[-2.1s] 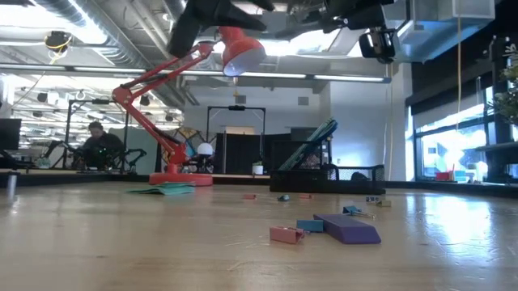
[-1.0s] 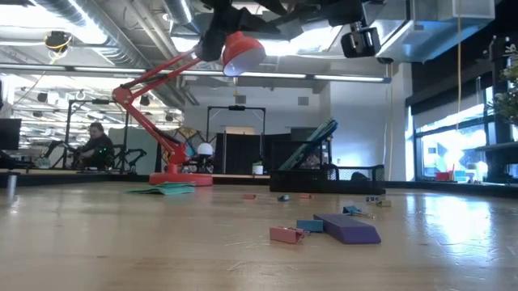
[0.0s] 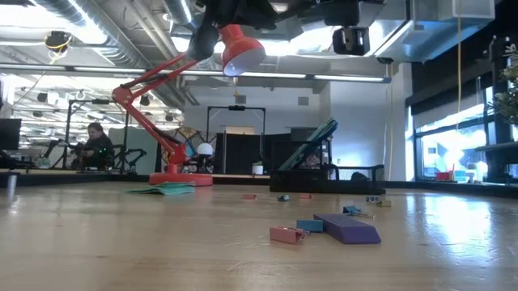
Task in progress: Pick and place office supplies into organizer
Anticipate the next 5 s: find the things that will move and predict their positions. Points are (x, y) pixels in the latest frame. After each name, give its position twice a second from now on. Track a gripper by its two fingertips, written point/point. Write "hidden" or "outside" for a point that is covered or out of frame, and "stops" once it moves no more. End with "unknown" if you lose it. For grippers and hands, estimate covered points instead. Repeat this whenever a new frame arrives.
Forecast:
black pen: (295, 11) (292, 18) (288, 40) (291, 70) (298, 98) (306, 127) (305, 144) (303, 152) stops
robot's left gripper: (277, 23)/(276, 26) (278, 25)/(278, 28) (295, 54)/(295, 54) (291, 63)/(291, 63) (306, 111)/(306, 111) (301, 142)/(302, 142) (302, 141)/(303, 141) (304, 128)/(306, 128) (300, 81)/(301, 79) (270, 103)/(268, 98) (258, 97)/(255, 92)
robot's right gripper: outside/(298, 9) (313, 8)/(315, 38) (322, 38)/(321, 52) (333, 64)/(327, 72) (344, 51)/(337, 62) (344, 52)/(337, 63) (345, 53)/(338, 64) (345, 53)/(338, 65) (352, 69)/(345, 81) (354, 71)/(345, 83) (352, 83)/(340, 93)

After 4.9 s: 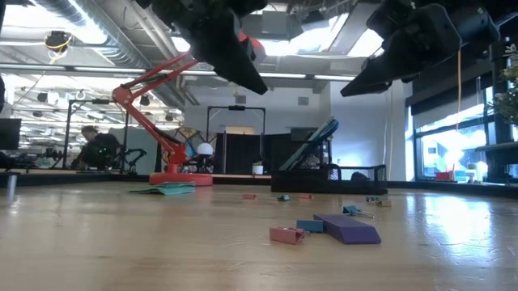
robot's left gripper: (265, 91)/(261, 86) (207, 134)/(207, 134) (210, 136)/(212, 135) (211, 136)/(213, 135) (232, 127)/(236, 124) (231, 127)/(234, 124) (231, 127)/(234, 125) (207, 133)/(213, 132) (194, 158)/(200, 161) (180, 169)/(186, 174) (176, 177)/(181, 183)

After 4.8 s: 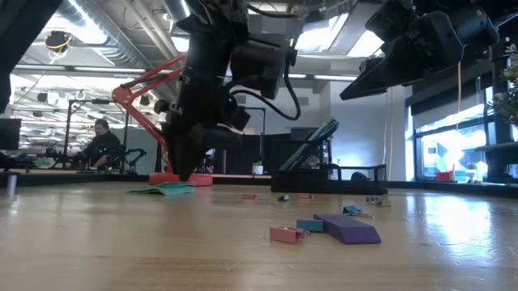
teal sticky note pad: (165, 188) (165, 188) (164, 188) (163, 188) (158, 188) (157, 188) (153, 188) (151, 188) (151, 188) (150, 188) (168, 190)
robot's left gripper: (176, 174)/(181, 180) (173, 182)/(178, 188) (169, 184)/(173, 191) (168, 184)/(172, 191) (159, 181)/(161, 188) (161, 179)/(162, 185) (155, 176)/(156, 180) (155, 146)/(155, 147) (164, 136)/(164, 136) (131, 177)/(131, 177) (136, 197)/(136, 197)

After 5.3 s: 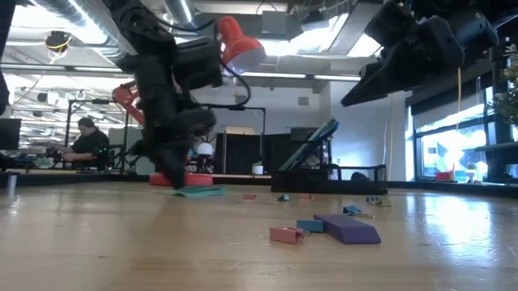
teal sticky note pad: (197, 192) (251, 194) (253, 193) (255, 192) stops
pink binder clip: (250, 196) (268, 198) (269, 198) stops
robot's left gripper: (180, 193)/(180, 193) (225, 206)/(225, 206) (237, 199)/(237, 199) stops
robot's right gripper: (353, 96)/(340, 102) (305, 140)/(293, 129) (290, 196)/(274, 175) (280, 194)/(266, 169) (267, 184)/(256, 160) (266, 185)/(255, 163) (265, 198)/(258, 185) (261, 197)/(255, 186) (265, 200)/(256, 183) (259, 191)/(250, 169) (256, 188)/(248, 166)

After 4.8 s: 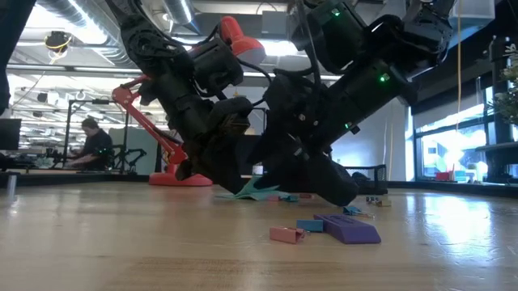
teal sticky note pad: (256, 190) (257, 189) (257, 188) (259, 188) (260, 188) (261, 188) (263, 187) (281, 165) (327, 130) (355, 134) (357, 150)
robot's left gripper: (236, 199)/(236, 199) (236, 199)/(236, 199) (238, 198)/(238, 198) (240, 197)/(240, 197) (244, 195)/(244, 194) (246, 193)/(251, 188) (245, 160)/(248, 153) (230, 170)/(233, 165) stops
robot's right gripper: (254, 186)/(246, 164) (258, 187)/(252, 172) (257, 184)/(254, 176) (258, 185)/(257, 182) (260, 187)/(260, 186) (260, 187)/(260, 187) (261, 187)/(261, 186) (273, 152)/(273, 151) (327, 112)/(327, 112) (348, 124)/(348, 124) (352, 146)/(352, 146)

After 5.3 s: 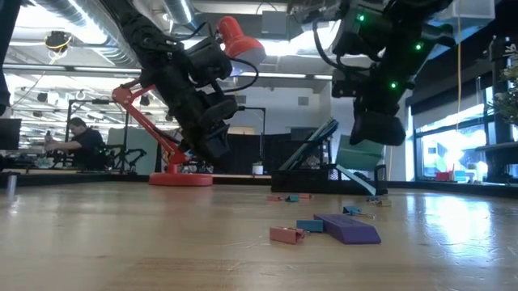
teal sticky note pad: (358, 160) (356, 157) (356, 167) (357, 170) (354, 174) (352, 173) (352, 173) (352, 173) (352, 173) (353, 170) (351, 165)
robot's right gripper: (351, 144)/(351, 144) (348, 139)/(348, 139) (348, 154)/(348, 154) (349, 162)/(349, 161) (342, 154)/(343, 146) (349, 153)/(345, 147) (354, 156)/(350, 150) (352, 159)/(349, 152) (356, 176)/(353, 170) (355, 166)/(355, 166) (354, 156)/(354, 156)

